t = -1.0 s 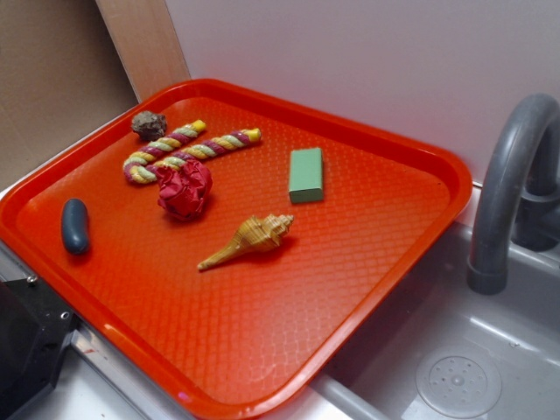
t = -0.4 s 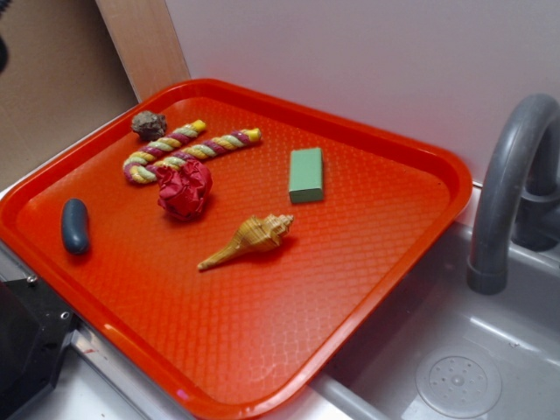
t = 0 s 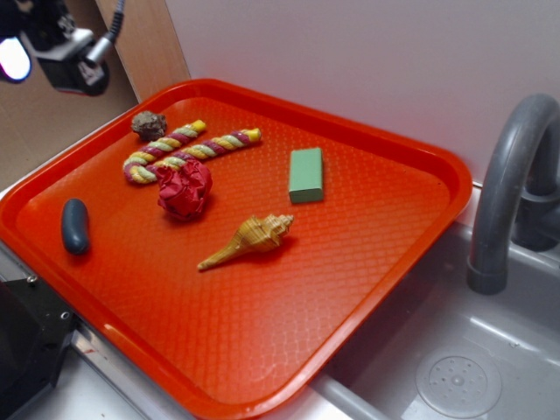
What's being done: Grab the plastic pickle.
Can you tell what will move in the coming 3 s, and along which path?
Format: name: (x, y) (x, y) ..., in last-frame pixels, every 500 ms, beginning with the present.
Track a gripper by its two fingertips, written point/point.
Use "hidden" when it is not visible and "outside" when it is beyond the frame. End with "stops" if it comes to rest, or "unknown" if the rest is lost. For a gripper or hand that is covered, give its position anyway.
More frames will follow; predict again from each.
dark green plastic pickle: (75, 227) (75, 227) (75, 227) (76, 228) (82, 234) (66, 231) (94, 172)
robot's right gripper: (38, 68)/(99, 74) (55, 126)/(120, 127) (70, 175)/(128, 178) (65, 215)/(120, 222) (95, 221)/(131, 226) (91, 221)/(119, 232) (136, 149)/(166, 164)

